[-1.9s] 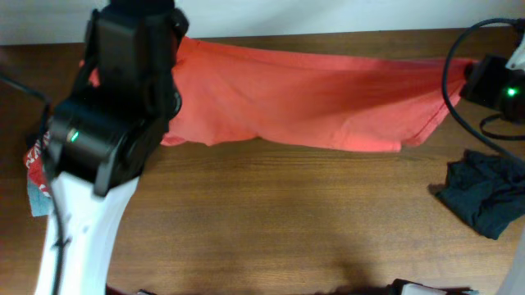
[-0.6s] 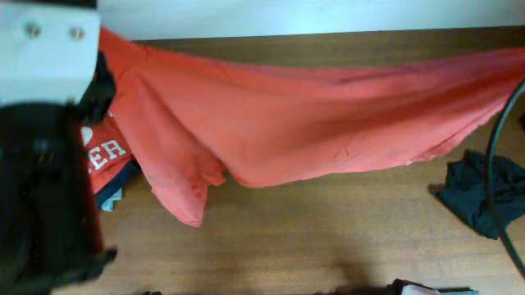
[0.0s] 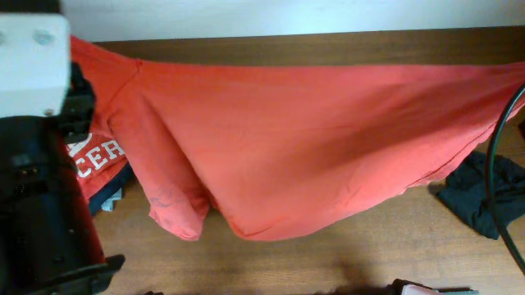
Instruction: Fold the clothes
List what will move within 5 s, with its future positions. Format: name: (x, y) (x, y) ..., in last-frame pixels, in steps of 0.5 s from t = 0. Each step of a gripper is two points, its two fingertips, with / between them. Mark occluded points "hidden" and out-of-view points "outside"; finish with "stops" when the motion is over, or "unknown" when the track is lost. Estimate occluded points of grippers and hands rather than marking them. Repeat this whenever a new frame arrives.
plain red T-shirt: (271, 135) (250, 145) (250, 143) (240, 128) (275, 137) (312, 136) (334, 142) (342, 154) (329, 144) (324, 127) (322, 128)
robot's left gripper: (4, 44)/(4, 44) (2, 70)/(2, 70) outside outside (103, 39)/(103, 39) (194, 8)/(194, 8) (249, 22)/(249, 22) (240, 75)/(240, 75) (131, 67)/(131, 67) (169, 19)/(169, 19) (190, 19)/(206, 24)
robot's right gripper: outside outside (519, 80)/(520, 80) (521, 84)/(522, 84) (522, 83)/(523, 84) (523, 83)/(523, 83) (523, 82)/(523, 82) (523, 83)/(523, 83) (523, 88)/(523, 88) (487, 58)/(487, 58) (448, 39)/(460, 46)

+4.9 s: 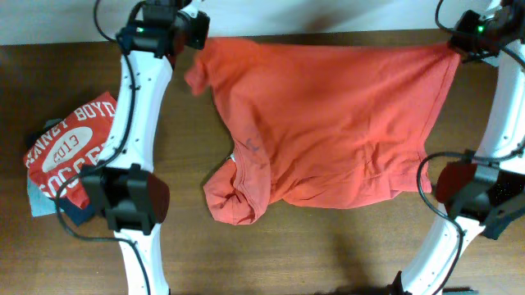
plain red T-shirt: (323, 126) (317, 138) (317, 138) (317, 138) (317, 138) (316, 137) (309, 135) (289, 132) (282, 131) (294, 133) (315, 135)
robot's left gripper: (191, 18)/(198, 21) (183, 33)/(205, 41) (204, 63)/(213, 68) (226, 113)/(233, 117) (227, 124)/(242, 135) (235, 122)/(235, 122) (185, 114)/(185, 114) (167, 112)/(182, 114) (205, 137)/(205, 137) (173, 114)/(174, 114) (175, 95)/(181, 96)
robot's right gripper: (454, 44)/(458, 46) (448, 51)/(467, 59) (462, 68)/(485, 78) (397, 110)/(413, 114) (371, 126)/(388, 129) (371, 125)/(388, 128) (370, 122)/(388, 125) (363, 147)/(380, 150) (362, 162)/(370, 165) (399, 165)/(402, 167) (419, 151)/(429, 156)

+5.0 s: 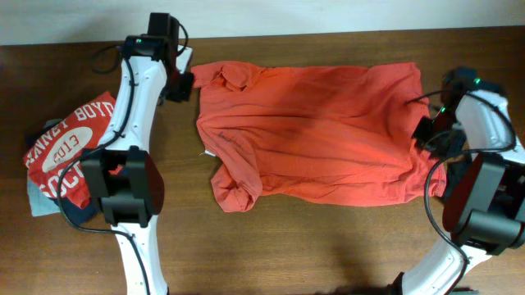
plain red T-shirt: (315, 135) (315, 135) (315, 135) (307, 129) (296, 125) (290, 124) (290, 124) (290, 124) (290, 125) (294, 127) (297, 127)
robot's left gripper: (175, 95)/(181, 96) (212, 144)/(220, 145) (211, 149)/(226, 148) (188, 132)/(188, 132) (155, 92)/(173, 93) (190, 133)/(206, 134) (190, 147)/(204, 149) (186, 154)/(197, 156) (167, 144)/(167, 144) (130, 138)/(139, 137) (140, 144)/(152, 143)
robot's right gripper: (419, 151)/(429, 156) (398, 130)/(421, 141) (398, 131)/(420, 141) (397, 130)/(420, 141) (397, 131)/(420, 141) (385, 133)/(411, 143) (353, 148)/(379, 156) (354, 156)/(376, 165) (379, 167)/(382, 168) (394, 171)/(397, 173) (397, 152)/(416, 160)

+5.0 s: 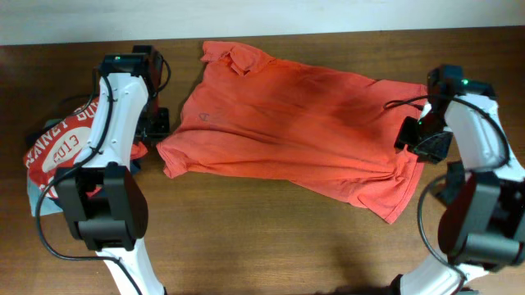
robot's left gripper: (140, 144)/(152, 143) (156, 124)/(167, 124) (174, 151)/(187, 153) (171, 165)/(205, 168) (185, 164)/(197, 165) (187, 141)/(188, 141) (188, 118)/(208, 121) (183, 154)/(209, 160) (199, 155)/(217, 167) (206, 161)/(211, 165) (205, 144)/(205, 144)
robot's right gripper: (397, 152)/(416, 160) (376, 157)/(397, 163) (366, 153)/(394, 157) (365, 149)/(396, 154) (365, 148)/(396, 153) (365, 146)/(395, 151) (365, 145)/(395, 150) (365, 146)/(396, 151) (365, 146)/(396, 151) (366, 146)/(397, 150) (367, 147)/(400, 152)

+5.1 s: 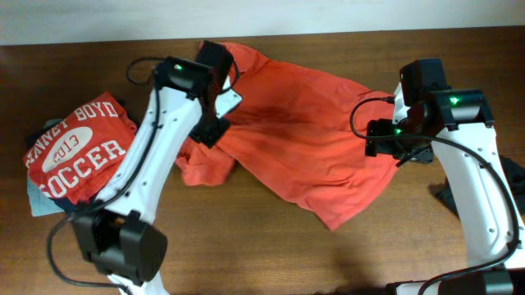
robot's right gripper: (367, 148)/(401, 153) (346, 190)/(375, 197) (318, 215)/(347, 218) (322, 227)/(340, 231) (344, 236)/(344, 236) (384, 205)/(384, 205) (400, 184)/(400, 184) (369, 164)/(374, 165) (353, 179)/(367, 182) (347, 183)/(359, 186) (344, 182)/(352, 184)

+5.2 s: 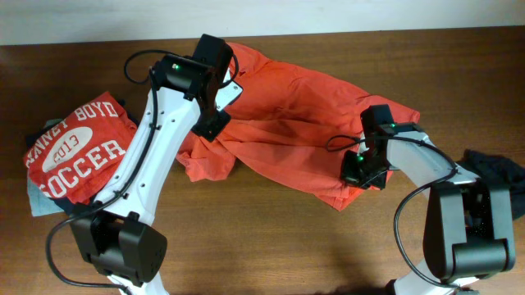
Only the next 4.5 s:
plain red T-shirt: (291, 125) (287, 116) (289, 121) (291, 126) (294, 131) (299, 134) (299, 134) (299, 134) (298, 134) (295, 138)
robot's left gripper: (204, 126)/(204, 126) (200, 128)/(200, 128) (199, 132)/(199, 132) (189, 126)/(194, 130) (186, 123)/(196, 130) (207, 172)/(219, 176) (216, 216)/(240, 214) (215, 215)/(234, 212) (216, 210)/(223, 209) (199, 201)/(199, 201)
robot's right gripper: (347, 183)/(347, 183) (401, 149)/(401, 149) (420, 148)/(420, 148) (431, 141)/(431, 141) (451, 135)/(451, 135) (445, 136)/(446, 136) (445, 136)/(445, 136) (445, 136)/(445, 136) (445, 138)/(445, 138) (447, 144)/(447, 144)

